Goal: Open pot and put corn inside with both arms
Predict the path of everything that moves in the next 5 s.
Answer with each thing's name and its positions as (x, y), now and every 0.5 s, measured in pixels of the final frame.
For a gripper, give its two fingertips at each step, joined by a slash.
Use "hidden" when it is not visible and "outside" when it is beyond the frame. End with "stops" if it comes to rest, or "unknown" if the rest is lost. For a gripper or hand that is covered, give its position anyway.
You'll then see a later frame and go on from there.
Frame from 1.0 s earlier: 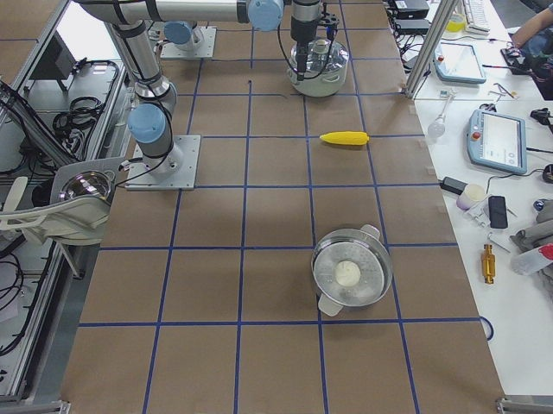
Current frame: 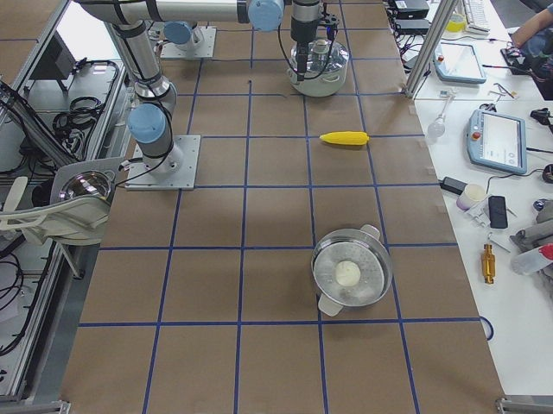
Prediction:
right gripper: (301, 81)/(301, 73) (301, 81)/(301, 73) (301, 81)/(301, 74) (301, 82)/(301, 75) (312, 90)/(312, 82) (329, 101)/(328, 93) (345, 112)/(344, 103) (350, 130)/(349, 121) (351, 141)/(350, 132) (350, 146)/(349, 136) (350, 144)/(349, 137)
left gripper: outside outside outside outside outside outside (331, 20)/(331, 13) (326, 35)/(326, 28) (323, 46)/(323, 39) (322, 51)/(322, 44) (323, 49)/(323, 45)

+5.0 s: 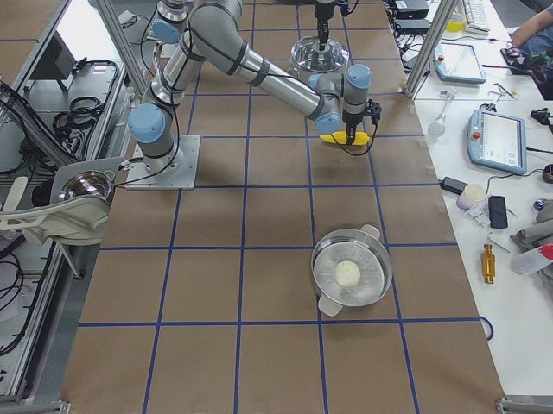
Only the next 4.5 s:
yellow corn cob: (345, 138) (342, 106) (339, 75) (333, 55) (325, 47) (320, 50) (319, 56) (320, 62) stops
glass pot lid: (320, 54) (319, 42) (318, 30) (315, 24) (309, 26) stops
right gripper: (350, 144)/(349, 137) (346, 112)/(346, 105) (343, 81)/(342, 74) (337, 61)/(337, 54) (329, 54)/(329, 47) (324, 57)/(324, 50) (325, 58)/(325, 50) (328, 56)/(327, 48) (322, 65)/(322, 57) (314, 77)/(314, 69)
left gripper: (323, 49)/(323, 45) (322, 37)/(322, 32) (321, 24)/(321, 20) (317, 19)/(317, 15) (311, 22)/(311, 18) stops

